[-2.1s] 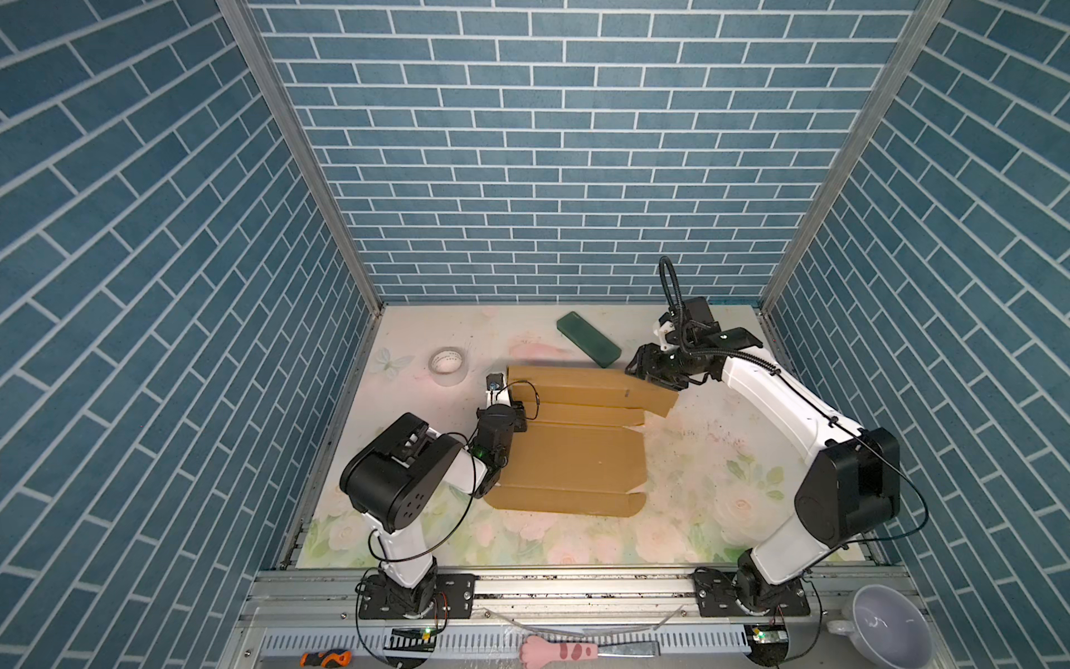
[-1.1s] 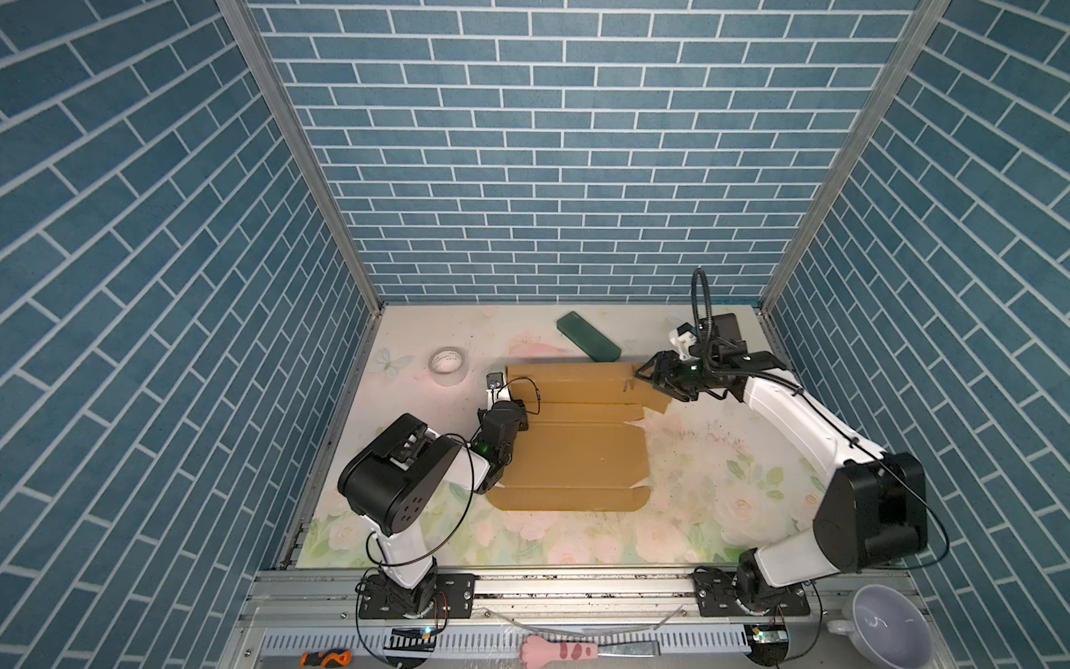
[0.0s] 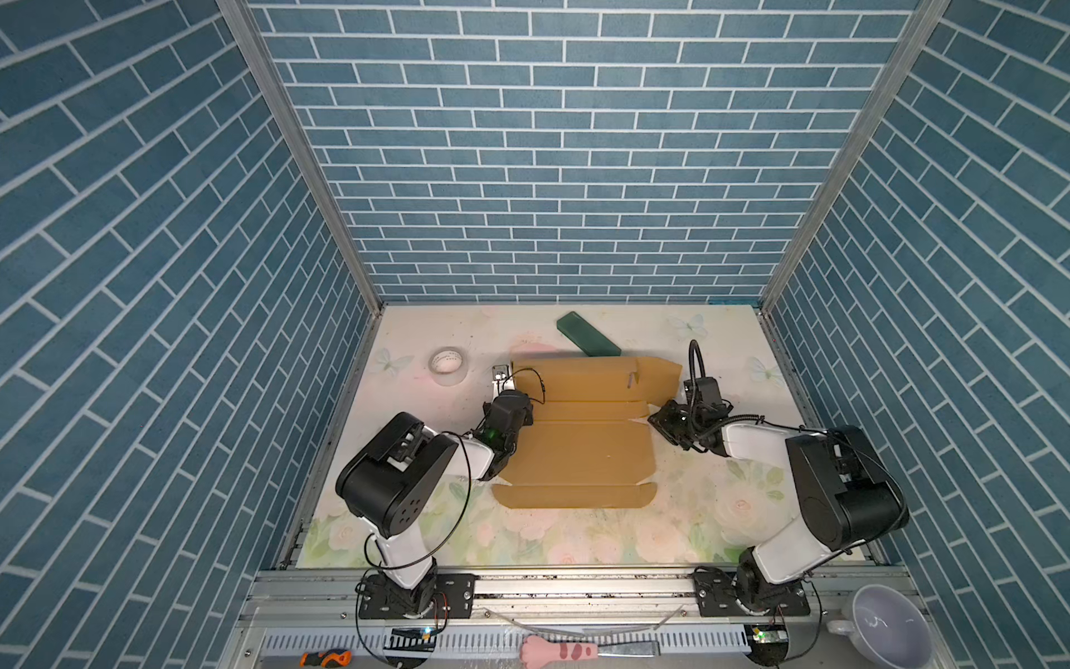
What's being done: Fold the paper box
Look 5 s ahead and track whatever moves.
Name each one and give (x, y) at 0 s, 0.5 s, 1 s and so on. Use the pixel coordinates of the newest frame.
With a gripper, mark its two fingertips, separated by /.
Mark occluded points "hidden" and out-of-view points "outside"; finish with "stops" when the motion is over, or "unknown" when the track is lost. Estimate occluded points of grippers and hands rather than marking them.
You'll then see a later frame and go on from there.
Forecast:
robot's right gripper: (649, 419)/(656, 426) (641, 408)/(648, 414) (632, 403)/(638, 407) (641, 403)/(655, 412) (639, 400)/(652, 408) (634, 396)/(645, 402) (625, 396)/(634, 400) (616, 395)/(627, 399) (658, 372)/(670, 378) (677, 362)/(683, 369) (656, 362)/(662, 370)

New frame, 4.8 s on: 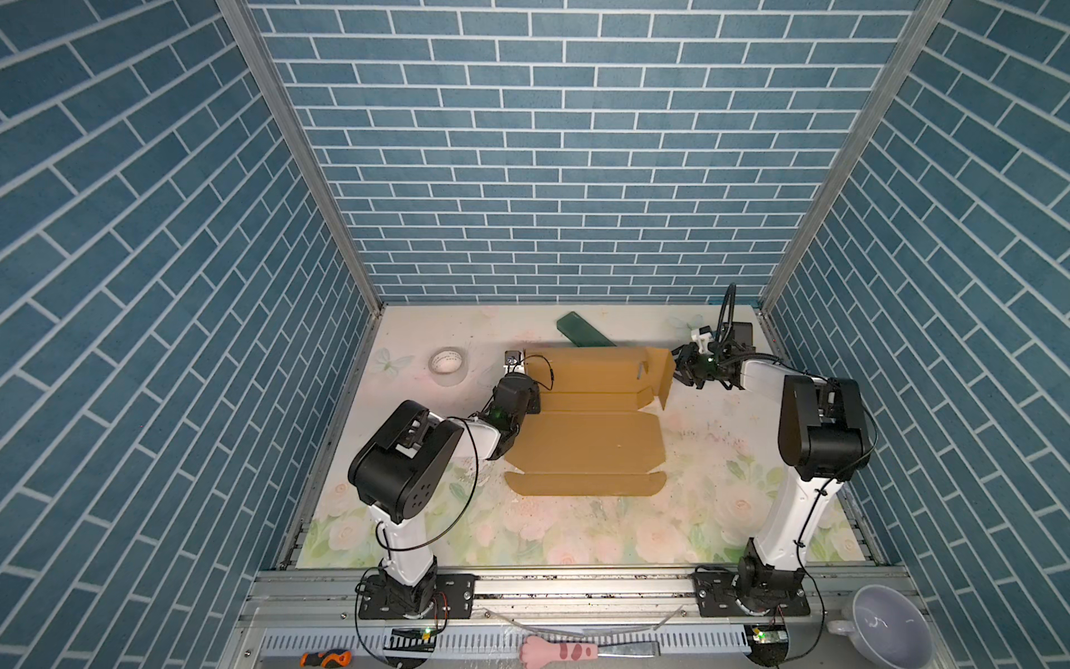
robot's right gripper: (657, 359)/(663, 367) (647, 372)/(653, 379) (644, 380)/(653, 387) (648, 391)/(661, 393) (646, 400)/(662, 398) (635, 390)/(653, 386) (629, 375)/(640, 372) (636, 372)/(641, 371) (641, 367)/(643, 366) (642, 367)/(644, 367) (638, 369)/(652, 365)

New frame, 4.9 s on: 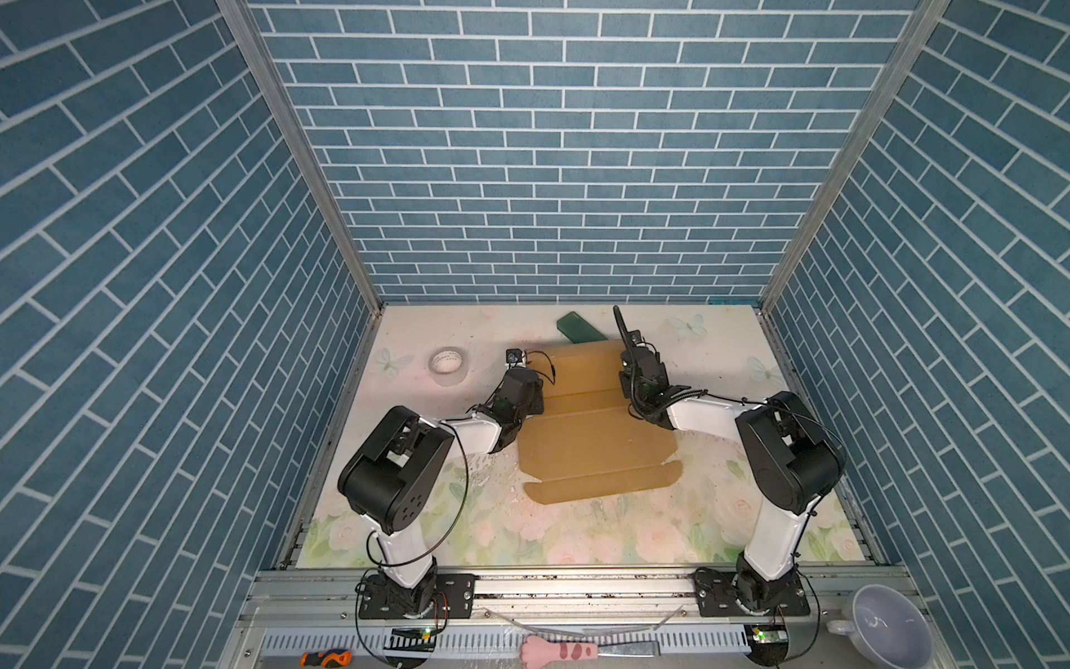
brown cardboard box: (592, 421) (592, 426) (590, 417) (583, 395) (575, 373) (574, 373) (575, 372) (574, 368) (582, 370) (584, 377) (581, 384)
robot's left gripper: (527, 387)/(529, 387) (527, 387)/(529, 387) (523, 388)/(525, 388) (504, 389)/(506, 387) (501, 393)/(503, 391) (502, 395)/(503, 394) (504, 398)/(511, 387) (478, 393)/(495, 374) (442, 367)/(476, 351) (465, 321)/(496, 323) (511, 334)/(536, 347)
robot's right gripper: (641, 366)/(645, 365) (640, 371)/(662, 367) (653, 365)/(676, 365) (669, 377)/(692, 387) (637, 390)/(658, 401) (621, 394)/(631, 399) (621, 390)/(622, 390) (621, 372)/(622, 372) (634, 349)/(635, 349) (630, 345)/(631, 344) (620, 334)/(621, 333)

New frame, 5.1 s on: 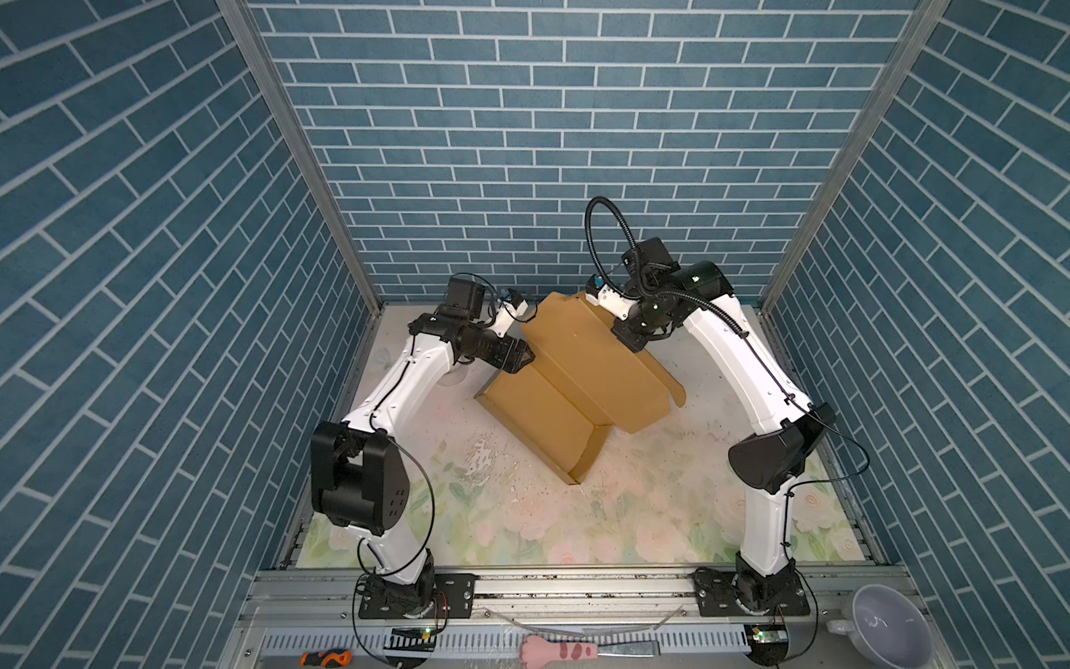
brown cardboard box: (580, 386) (582, 390) (578, 403) (563, 371) (563, 365) (569, 381) stops
robot's left gripper: (508, 344)/(533, 357) (507, 368)/(522, 374) (507, 399)/(515, 400) (507, 406)/(510, 406) (506, 389)/(509, 388) (505, 399)/(509, 399) (507, 397)/(511, 397) (507, 399)/(512, 399) (508, 399)/(513, 399) (500, 394)/(521, 395) (481, 357)/(506, 364)
robot's right gripper: (618, 334)/(619, 333) (615, 334)/(616, 333) (603, 334)/(612, 323) (641, 290)/(656, 283) (669, 319)/(688, 315) (665, 361)/(684, 353) (644, 370)/(661, 360) (638, 360)/(647, 353) stops

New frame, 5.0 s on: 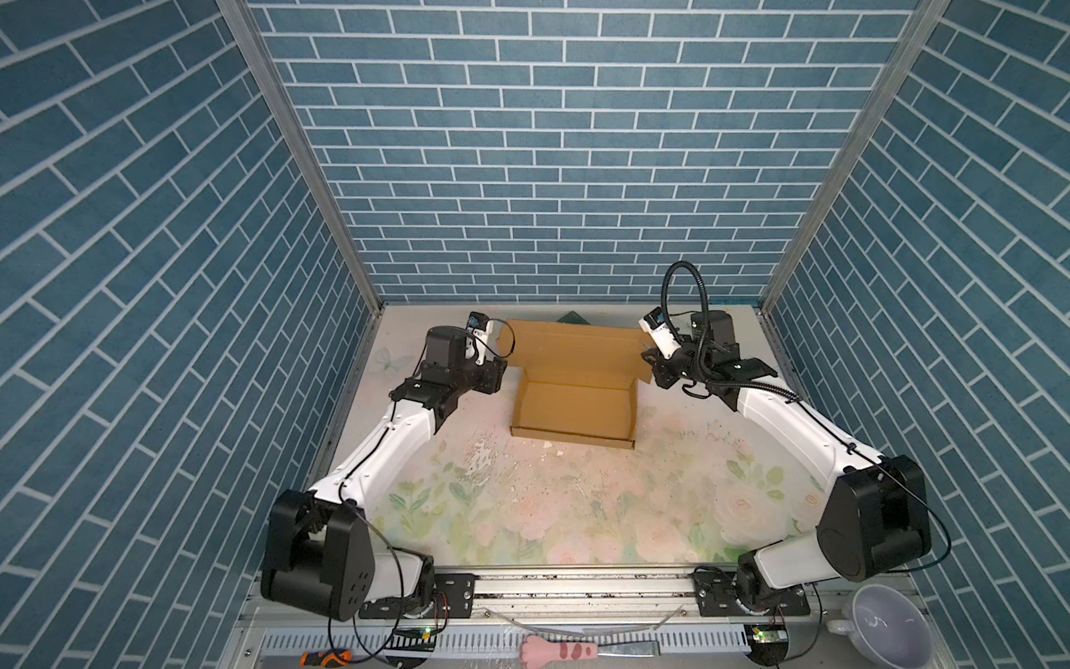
robot's left gripper: (481, 357)/(506, 364) (485, 345)/(504, 354) (497, 341)/(508, 346) (511, 342)/(513, 343) (518, 351)/(518, 352) (527, 352)/(528, 352) (526, 359)/(527, 359) (526, 366)/(527, 366) (529, 370)/(530, 370) (532, 370)/(533, 370) (529, 379)/(530, 379)

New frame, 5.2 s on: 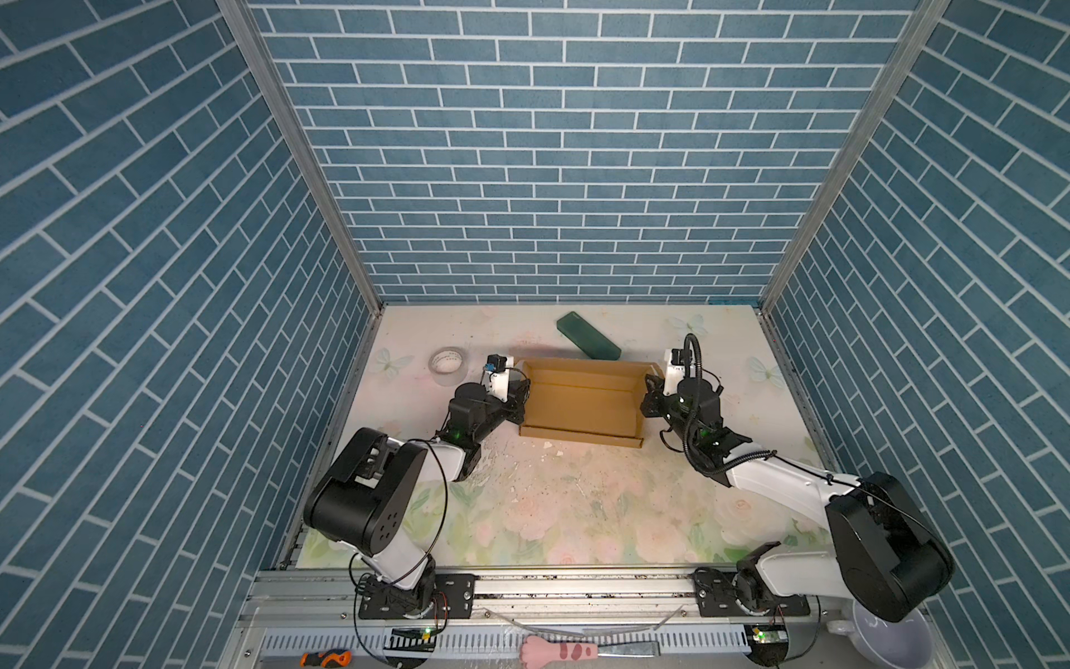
robot's left gripper: (529, 383)/(530, 383) (527, 392)/(528, 392) (526, 396)/(527, 396) (529, 397)/(530, 397) (528, 404)/(531, 405) (508, 416)/(518, 419) (453, 388)/(477, 385) (531, 393)/(547, 394) (538, 409)/(550, 410) (515, 380)/(537, 381) (520, 397)/(541, 396)
robot's right gripper: (646, 378)/(647, 378) (637, 409)/(644, 408) (643, 426)/(655, 422) (647, 370)/(657, 367) (615, 376)/(622, 375) (612, 387)/(618, 387) (612, 412)/(617, 411) (613, 425)/(619, 424) (612, 431)/(618, 429) (651, 393)/(671, 396) (645, 402)/(663, 409)

